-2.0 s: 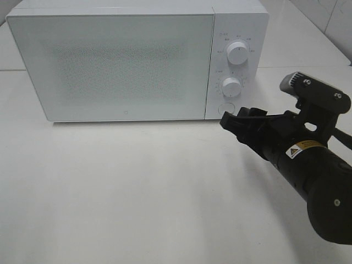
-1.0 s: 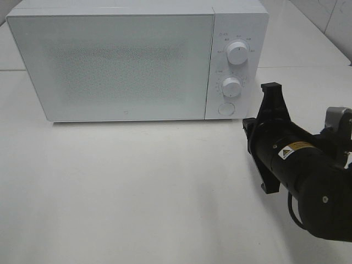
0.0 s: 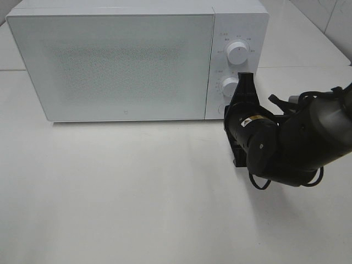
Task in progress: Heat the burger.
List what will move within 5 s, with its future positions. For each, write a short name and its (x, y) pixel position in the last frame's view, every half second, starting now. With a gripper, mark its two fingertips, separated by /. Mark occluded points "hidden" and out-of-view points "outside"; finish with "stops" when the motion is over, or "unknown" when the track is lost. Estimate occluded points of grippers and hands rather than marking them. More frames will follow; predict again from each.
white microwave door: (118, 69) (118, 69) (118, 69) (118, 69) (118, 69) (111, 81) (86, 107) (62, 120) (53, 124) stops
right gripper: (231, 112)/(231, 116) (228, 109)/(228, 113) (227, 109)/(227, 113) (225, 108)/(225, 112) (224, 107)/(224, 111) (224, 107)/(224, 111) (224, 107)/(224, 111) (224, 106)/(225, 110) (226, 105)/(227, 109) (222, 119)/(225, 122) (226, 149)/(230, 151)

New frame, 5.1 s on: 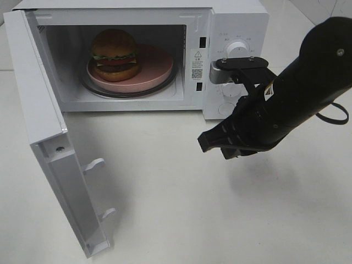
right gripper: (227, 155)/(231, 157) (238, 147)/(241, 153) (243, 132)/(244, 141) (235, 110)/(234, 125) (216, 97)/(215, 119) (186, 91)/(184, 114) (167, 82)/(165, 106) (154, 76)/(153, 99) (148, 73)/(146, 96) (143, 72)/(142, 93) (139, 78)/(139, 90)

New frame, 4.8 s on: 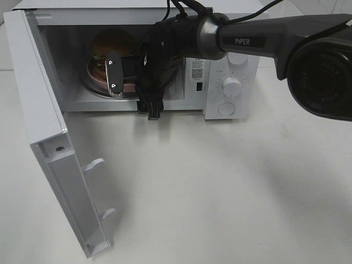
pink plate: (130, 68) (135, 68) (135, 71) (138, 78) (134, 85) (140, 96) (164, 105) (205, 112) (249, 119) (293, 126) (321, 124)
burger: (114, 55) (122, 55) (120, 57) (122, 64) (117, 73) (119, 84) (143, 90) (182, 93) (225, 96) (268, 99) hidden
right gripper: (141, 75)/(140, 92) (137, 82)/(137, 88) (137, 85)/(137, 91) (143, 92)/(142, 97) (149, 100)/(147, 105) (159, 112)/(158, 118) (190, 122)/(188, 129) (228, 139)/(228, 147) (268, 157)/(270, 168) (308, 175)/(312, 188) outside

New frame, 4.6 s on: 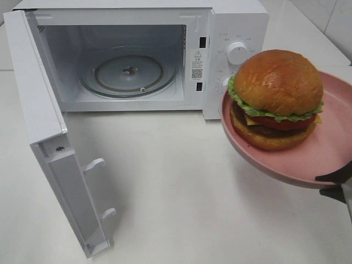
pink plate: (301, 128) (326, 123) (350, 119) hidden hidden hidden (351, 194) stops
right gripper: (316, 178)/(320, 192) outside outside (351, 193)/(351, 201) (351, 205)/(351, 213) (351, 209)/(350, 217) (348, 202)/(334, 221) (339, 184)/(320, 205) (346, 174)/(337, 197) outside outside

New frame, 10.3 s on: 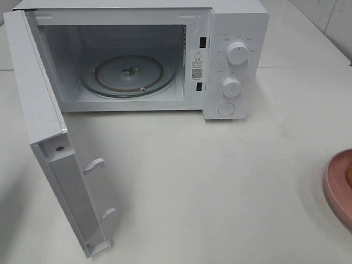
white microwave door: (51, 124) (56, 122) (84, 110) (105, 89) (117, 74) (117, 72) (118, 71) stops
left gripper: outside outside (49, 71)/(53, 74) (83, 67)/(87, 70) (117, 61)/(122, 63) (137, 55)/(142, 57) (158, 49)/(163, 50) (165, 49)/(170, 51) (158, 74)/(163, 76) (153, 116)/(158, 117) (108, 138)/(113, 139)

